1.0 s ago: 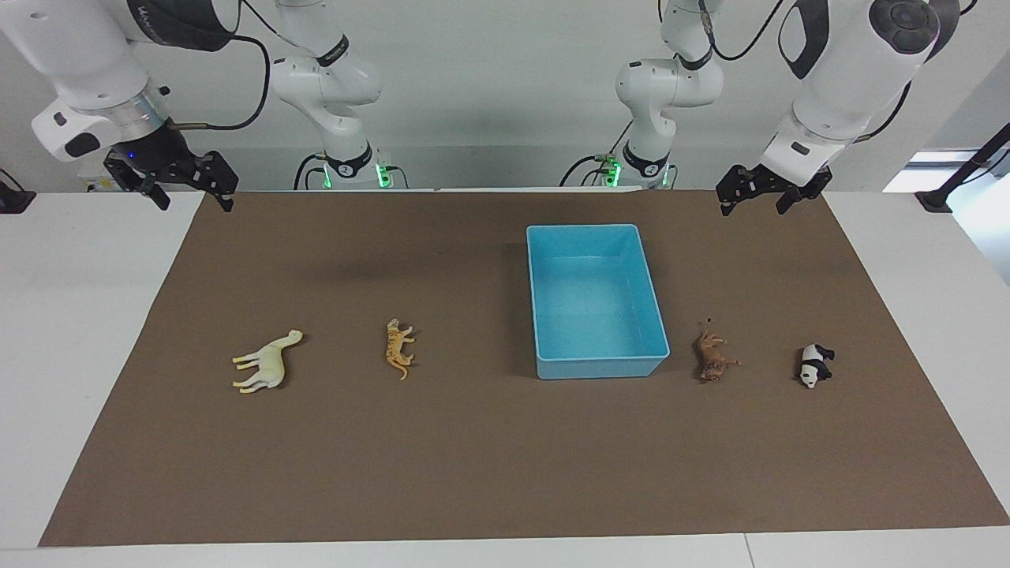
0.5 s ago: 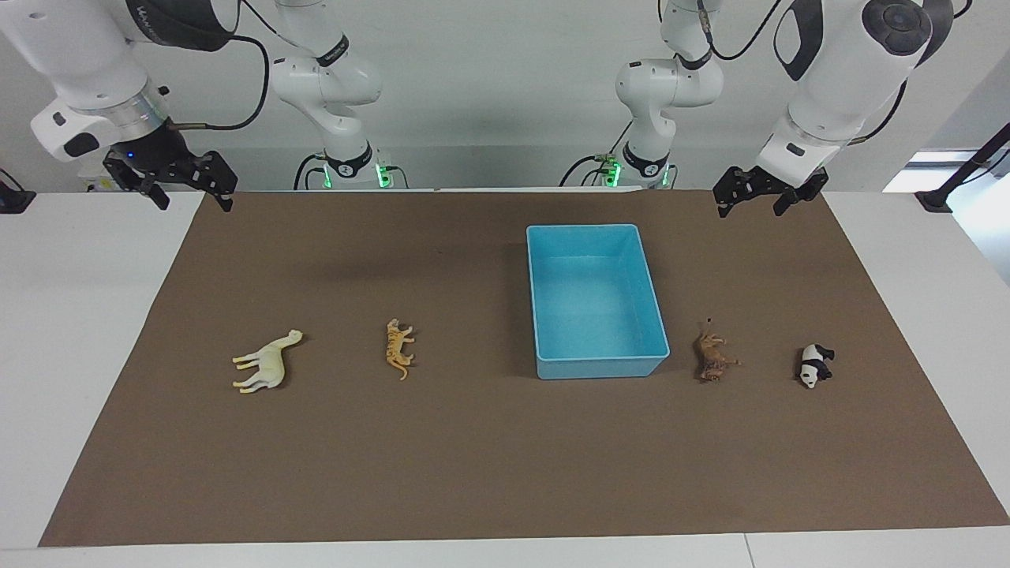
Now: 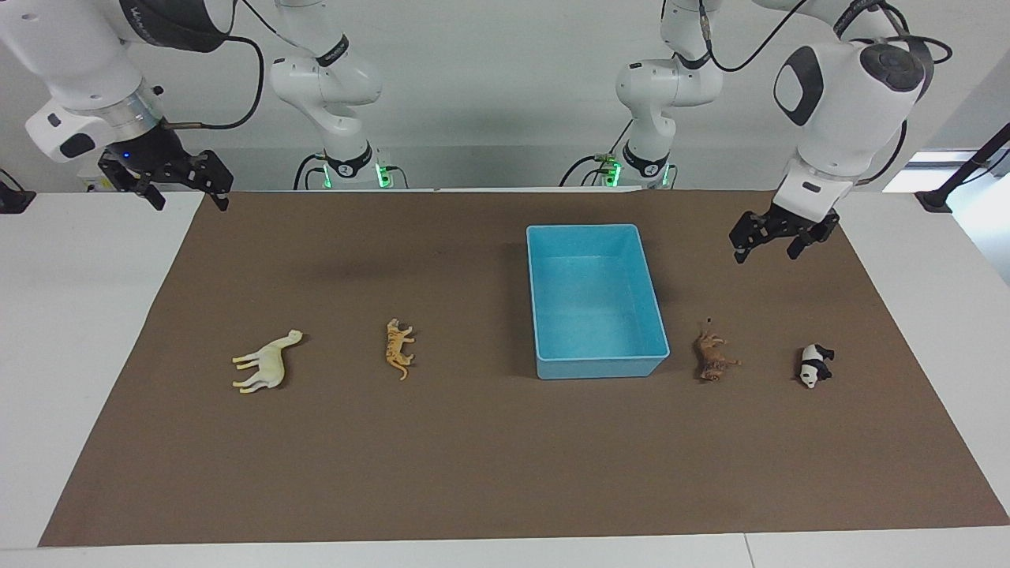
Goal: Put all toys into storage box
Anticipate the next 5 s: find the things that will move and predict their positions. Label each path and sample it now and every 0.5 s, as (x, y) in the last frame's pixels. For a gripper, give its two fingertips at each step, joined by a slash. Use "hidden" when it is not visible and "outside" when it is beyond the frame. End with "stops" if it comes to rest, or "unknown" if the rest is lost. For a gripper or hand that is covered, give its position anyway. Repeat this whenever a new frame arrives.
cream toy horse: (267, 361) (267, 361) (267, 361) (267, 361) (267, 362) (267, 365) (285, 347) (311, 317) (497, 277) (586, 282) (595, 297)
brown toy lion: (715, 357) (715, 357) (715, 357) (718, 359) (731, 350) (724, 322) (663, 313) (587, 304) (562, 301) (561, 301) (552, 300)
robot's left gripper: (739, 297)/(786, 293) (708, 346)/(750, 342) (692, 346)/(734, 344) (689, 346)/(718, 345) (722, 338)/(734, 337) (638, 292)/(646, 290) (575, 271)/(608, 263) (720, 305)/(768, 305) (805, 348)/(856, 354) (792, 358)/(841, 367) (780, 356)/(826, 364)
robot's right gripper: (166, 215)/(224, 216) (195, 296)/(248, 295) (220, 340)/(269, 337) (242, 363)/(289, 358) (246, 369)/(293, 363) (263, 371)/(286, 368) (256, 367)/(277, 364) (341, 301)/(366, 298) (535, 259)/(558, 256) (585, 291)/(602, 287) (552, 278)/(596, 276)

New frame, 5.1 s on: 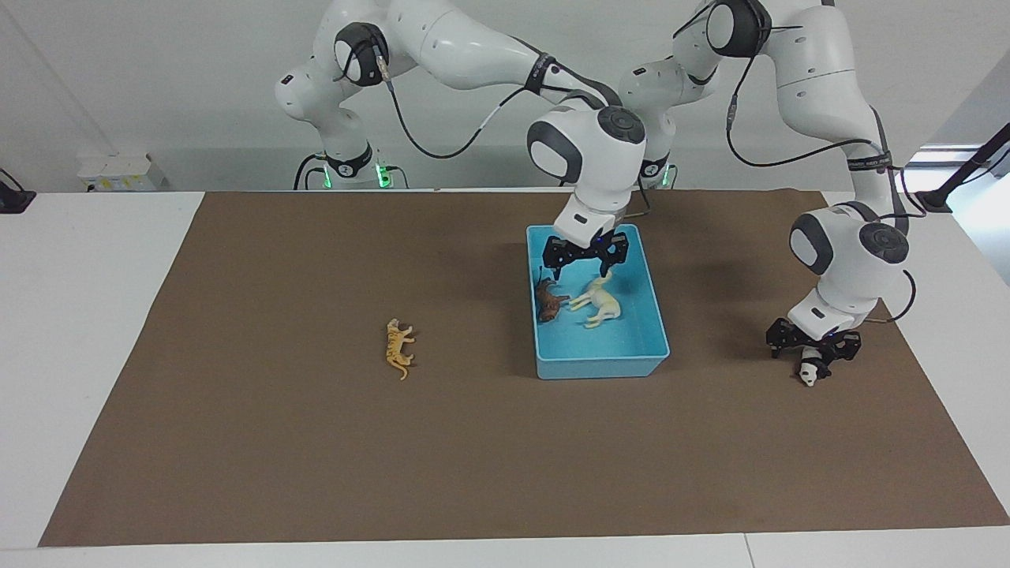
orange toy tiger: (399, 347) (399, 347) (399, 347) (398, 347) (398, 342) (441, 318) (579, 282) (587, 292) (570, 314) stops
toy panda: (813, 364) (803, 360) (757, 347) (639, 309) (624, 325) stops
robot's left gripper: (780, 356)/(825, 364) (796, 357)/(816, 359) (683, 315)/(701, 311) (591, 292)/(613, 285) (637, 281)/(680, 268) (702, 213)/(751, 209) (719, 216)/(769, 213) (720, 217)/(771, 215) (720, 217)/(770, 216) (725, 217)/(776, 215) (732, 210)/(784, 211)
robot's right gripper: (526, 276)/(575, 277) (394, 321)/(446, 322) (373, 349)/(418, 346) (371, 355)/(414, 350) (384, 357)/(409, 354) (432, 317)/(460, 316) (565, 292)/(593, 288) (576, 295)/(612, 291) (485, 304)/(540, 309) (272, 340)/(335, 340) (193, 276)/(249, 274)

